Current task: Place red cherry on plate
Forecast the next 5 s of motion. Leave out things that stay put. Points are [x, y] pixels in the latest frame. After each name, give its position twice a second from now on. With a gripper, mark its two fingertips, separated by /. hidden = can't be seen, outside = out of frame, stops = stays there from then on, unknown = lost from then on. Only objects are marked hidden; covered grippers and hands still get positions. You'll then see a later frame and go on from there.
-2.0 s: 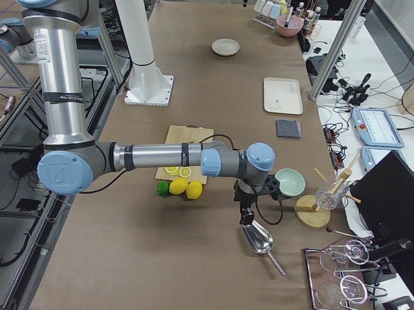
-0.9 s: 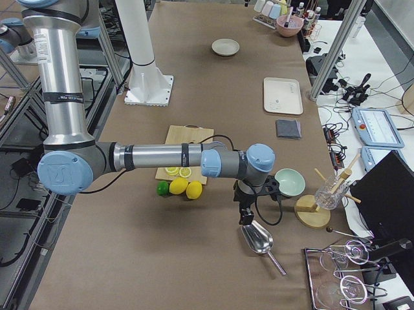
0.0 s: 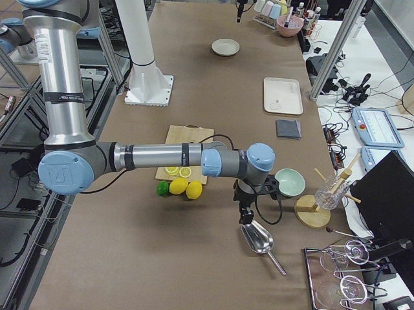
round cream plate: [225, 47] [225, 47] [225, 48] [226, 48] [231, 47] [241, 53] [237, 66] [229, 80] [225, 88] [224, 90] [223, 92]
robot's left gripper: [234, 24]/[233, 29] [227, 37]/[226, 41] [225, 41]/[225, 44] [224, 43]/[224, 43] [232, 39]/[232, 39] [240, 41]/[240, 42] [228, 64]/[228, 64] [221, 75]/[222, 76] [217, 81]/[218, 82] [221, 69]/[225, 74] [232, 47]/[235, 53]
robot's right gripper: [236, 201]/[241, 222] [235, 200]/[241, 221] [235, 201]/[240, 221] [235, 201]/[240, 222] [234, 200]/[240, 221] [234, 198]/[239, 218] [234, 195]/[239, 215] [234, 195]/[239, 216] [233, 195]/[238, 216] [234, 189]/[238, 209] [238, 168]/[240, 188]

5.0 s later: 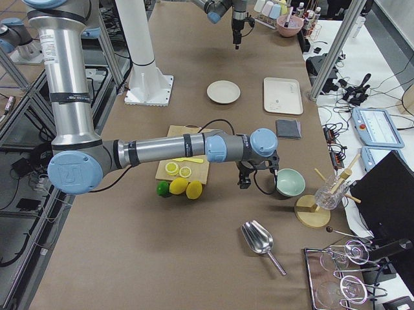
pair of dark red cherries: hidden hidden [195, 145] [195, 145] [195, 145] [195, 145] [195, 145] [195, 145] [196, 143] [200, 135] [204, 127]
robot's right gripper: [238, 165]/[240, 186] [229, 141]/[228, 160] [215, 134]/[212, 150] [206, 130]/[202, 144] [204, 127]/[200, 140] [202, 136]/[200, 150] [202, 139]/[200, 152] [201, 143]/[200, 151] [199, 144]/[198, 151] [198, 145]/[198, 148] [203, 135]/[202, 138]

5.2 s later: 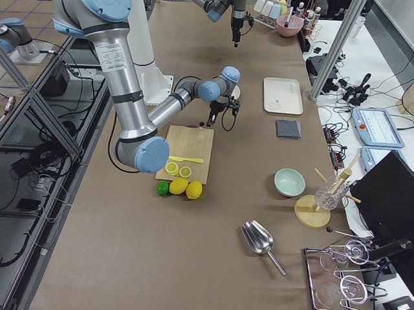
pair of dark red cherries: [205, 124] [219, 102] [224, 87] [225, 93] [226, 98] stops
robot's left gripper: [232, 42]/[234, 48] [232, 42]/[234, 48] [232, 42]/[234, 48] [232, 42]/[234, 48] [232, 42]/[234, 47] [234, 40]/[236, 45] [240, 25]/[240, 30] [237, 13]/[236, 18] [235, 9]/[233, 14] stops
robot's right gripper: [208, 124]/[208, 127] [223, 99]/[222, 102] [227, 88]/[226, 90] [228, 90]/[226, 93] [234, 91]/[229, 100] [240, 109]/[238, 120] [243, 141]/[245, 155] [238, 178]/[243, 196] [233, 206]/[238, 227] [232, 215]/[237, 237] [233, 219]/[238, 242]

